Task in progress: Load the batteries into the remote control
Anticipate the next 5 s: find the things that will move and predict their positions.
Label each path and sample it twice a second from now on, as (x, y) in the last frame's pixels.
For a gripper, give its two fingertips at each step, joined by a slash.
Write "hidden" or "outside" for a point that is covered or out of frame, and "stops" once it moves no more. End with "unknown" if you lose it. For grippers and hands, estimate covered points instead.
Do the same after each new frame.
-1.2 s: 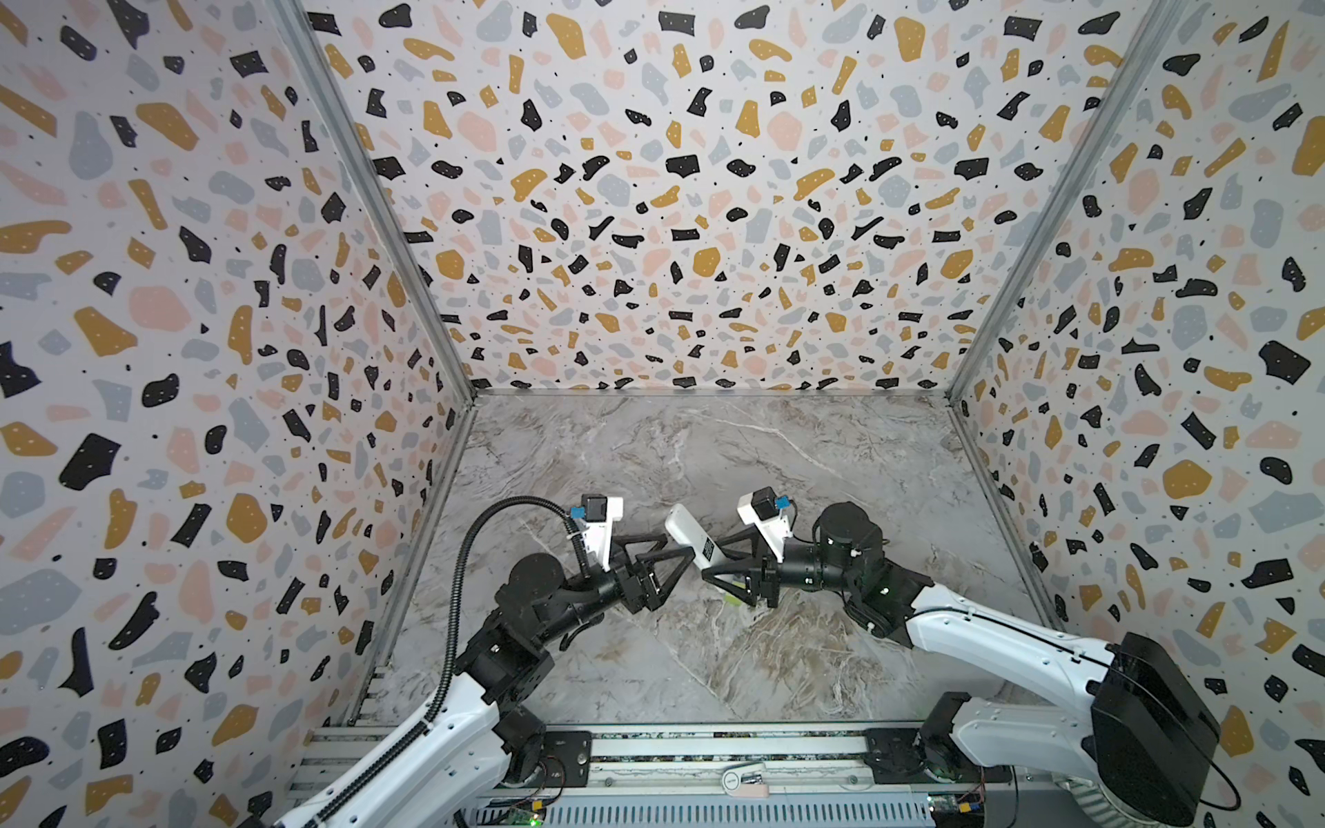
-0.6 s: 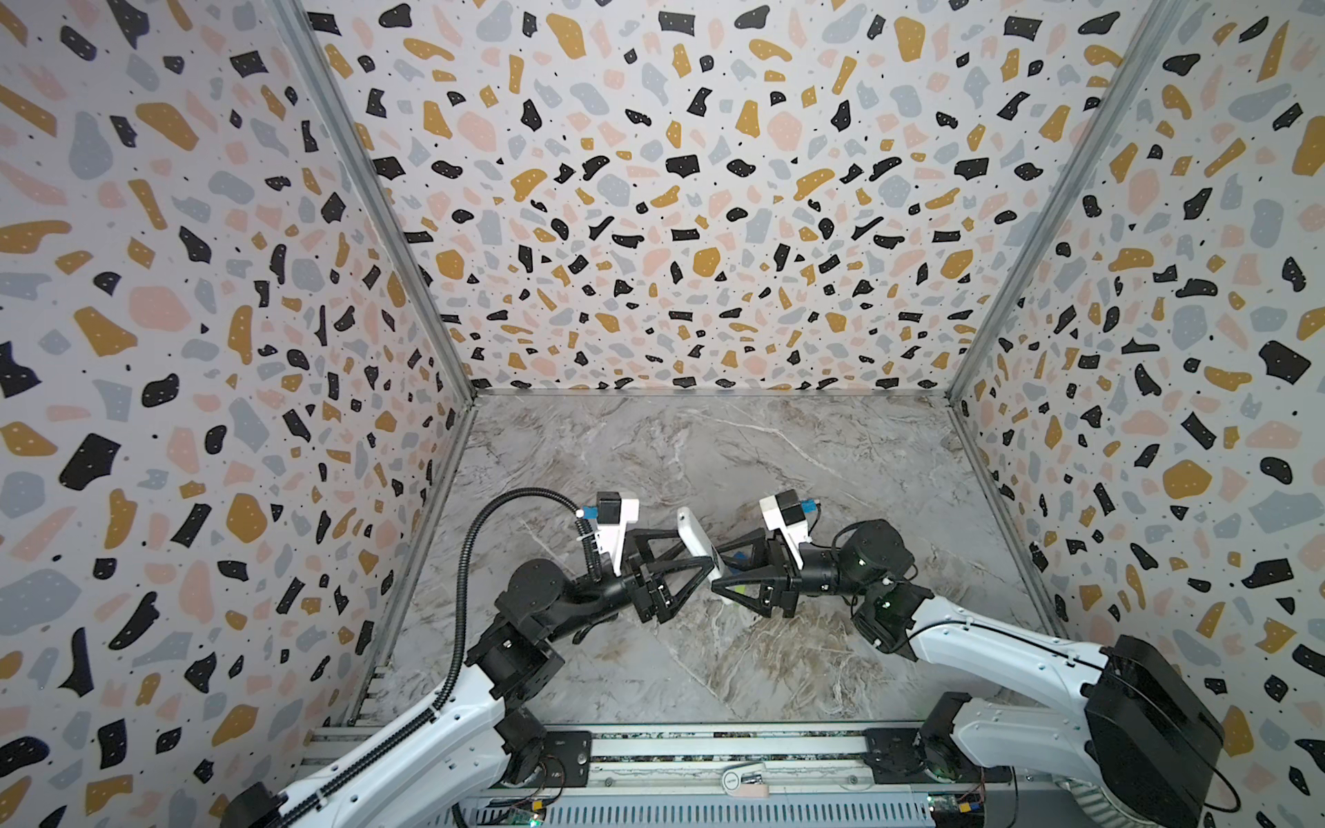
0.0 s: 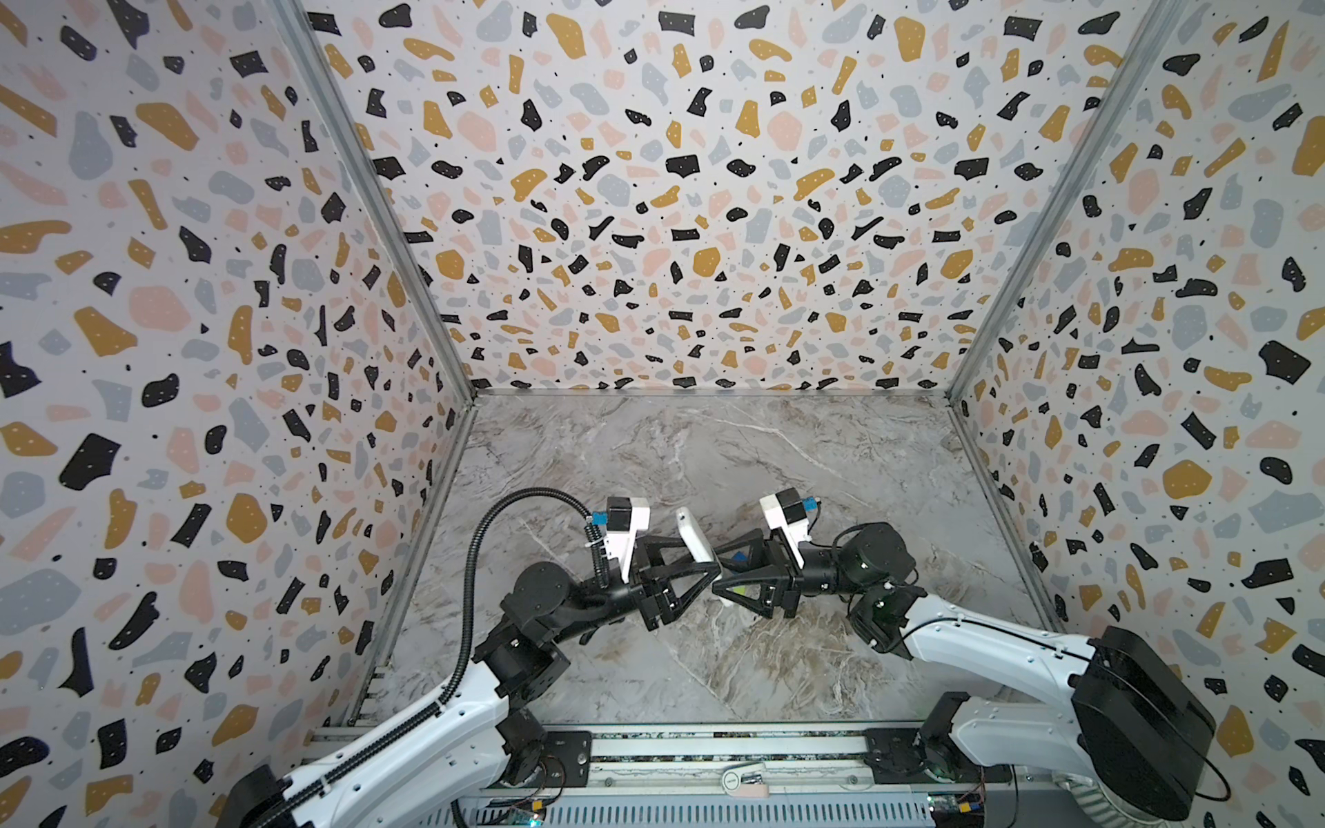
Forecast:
red and white remote control: (702, 546) (702, 544) (696, 545) (679, 561) (671, 588) (671, 590) (668, 603) stops
left gripper: (700, 540)/(718, 567) (700, 540)/(720, 565) (690, 537)/(711, 552) (674, 557)/(697, 563) (662, 582)/(687, 588) (658, 586)/(687, 590) (653, 599)/(684, 604) stops
right gripper: (712, 586)/(716, 553) (710, 588)/(716, 553) (716, 590)/(720, 545) (724, 582)/(747, 539) (732, 585)/(765, 545) (737, 594)/(778, 561) (741, 599)/(784, 567) (741, 597)/(785, 566) (741, 596)/(785, 565) (741, 595)/(785, 565) (754, 585)/(795, 556)

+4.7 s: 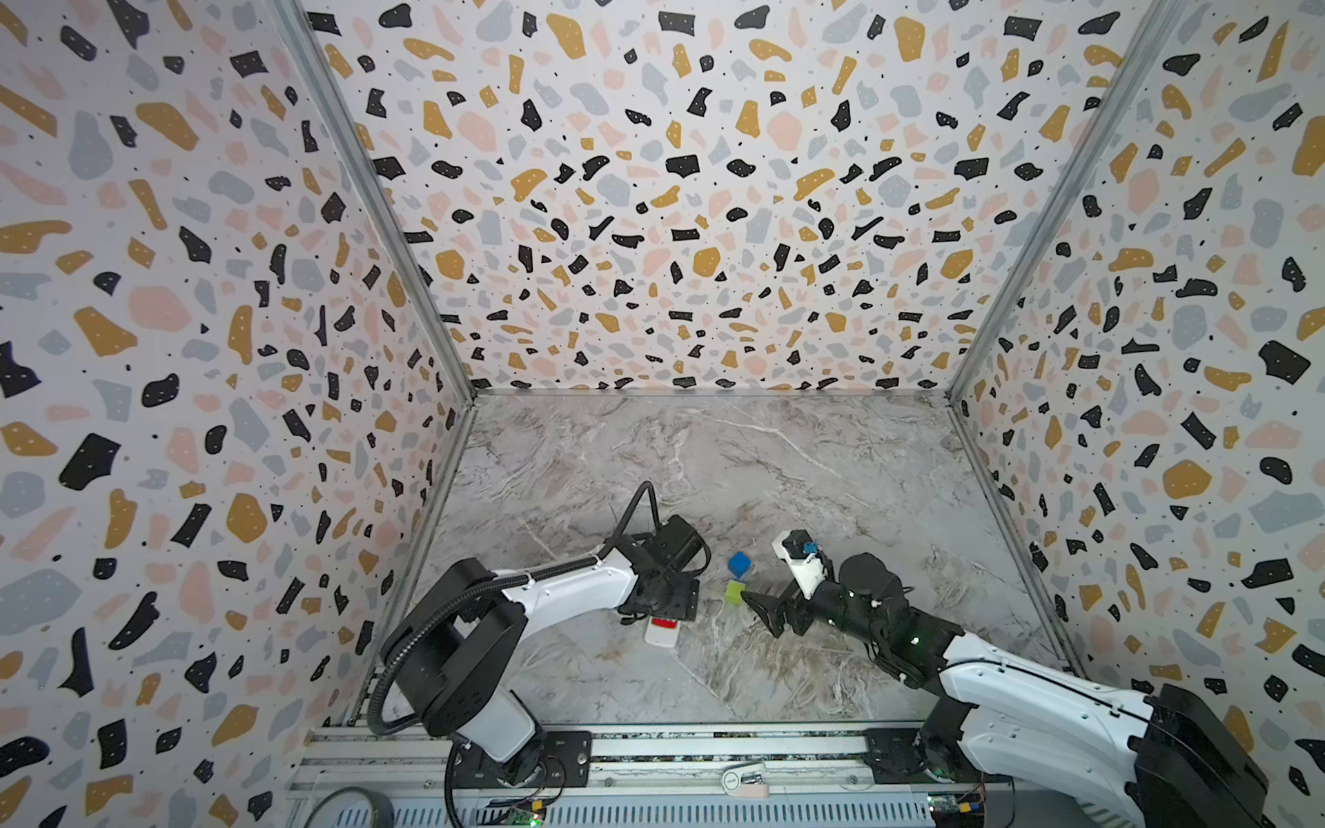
left gripper: (648, 604)/(694, 611) (645, 589)/(684, 597) (609, 558)/(642, 563) (526, 542)/(580, 534) (513, 542)/(573, 530) (480, 565)/(551, 540) (487, 542)/(549, 525) (488, 528)/(546, 518) stops
right gripper: (741, 594)/(785, 565) (776, 571)/(820, 548) (855, 530)/(912, 532) (898, 540)/(961, 551) (882, 544)/(946, 551) (872, 532)/(934, 534) (867, 516)/(927, 517) stops

